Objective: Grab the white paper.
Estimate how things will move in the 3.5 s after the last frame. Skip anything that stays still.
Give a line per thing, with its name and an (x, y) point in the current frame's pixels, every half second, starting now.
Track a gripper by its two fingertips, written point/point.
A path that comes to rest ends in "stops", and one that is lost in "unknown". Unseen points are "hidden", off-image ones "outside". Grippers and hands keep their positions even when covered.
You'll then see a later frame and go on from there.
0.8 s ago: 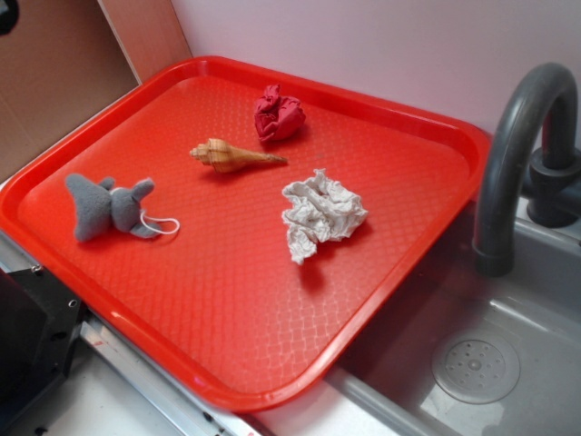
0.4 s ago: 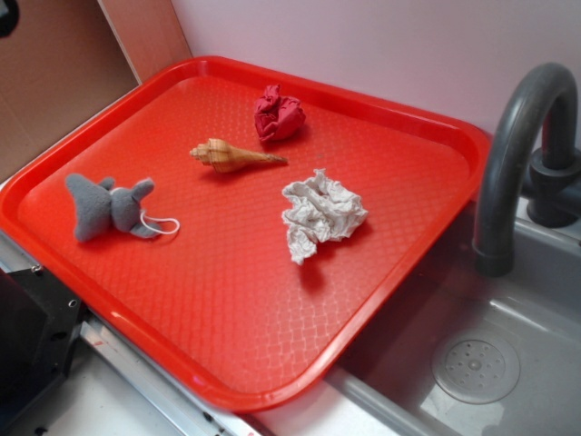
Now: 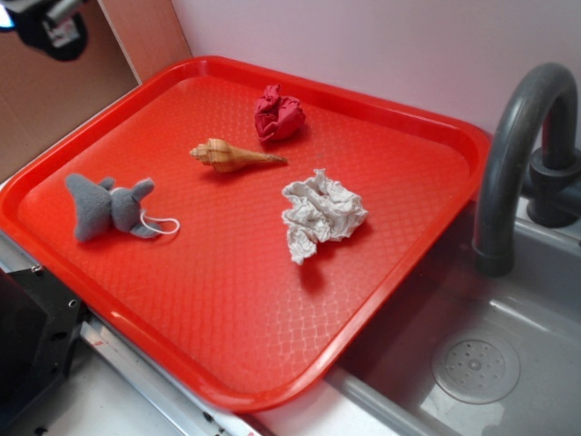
crumpled white paper: (321, 213) (321, 213) (321, 213) (320, 213) (318, 213) (317, 214) (323, 217) (295, 181)
robot's right gripper: (17, 31)/(66, 53) (133, 77)/(191, 107) (223, 124)/(275, 152) (272, 157)/(321, 189) (297, 187)/(336, 221) (299, 196)/(334, 235) (313, 203)/(336, 235) (283, 189)/(299, 206)

